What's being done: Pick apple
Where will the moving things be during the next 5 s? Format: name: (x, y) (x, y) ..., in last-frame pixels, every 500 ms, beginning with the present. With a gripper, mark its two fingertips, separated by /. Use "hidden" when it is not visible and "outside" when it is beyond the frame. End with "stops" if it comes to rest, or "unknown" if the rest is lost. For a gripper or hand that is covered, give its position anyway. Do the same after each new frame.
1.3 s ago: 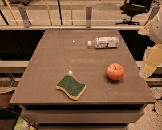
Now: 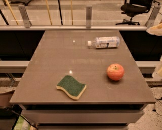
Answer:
robot gripper: (147, 31)/(154, 77) (148, 37)/(153, 81) (147, 42)/(149, 83) (146, 46)/(142, 82) (145, 48)/(137, 80) (140, 50)/(132, 80) (139, 50)/(131, 79) (135, 53)/(128, 82) (129, 57)/(123, 85) (123, 61)/(118, 85) (117, 66)/(113, 81)

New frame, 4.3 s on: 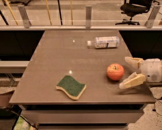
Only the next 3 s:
red apple: (115, 72) (115, 72) (115, 71) (114, 70) (113, 69) (113, 64) (112, 57)
robot gripper: (126, 59)/(120, 87) (119, 64)/(115, 82) (117, 65)/(113, 80) (116, 65)/(112, 79) (115, 64)/(111, 78) (115, 58)/(111, 73) (115, 51)/(110, 66)

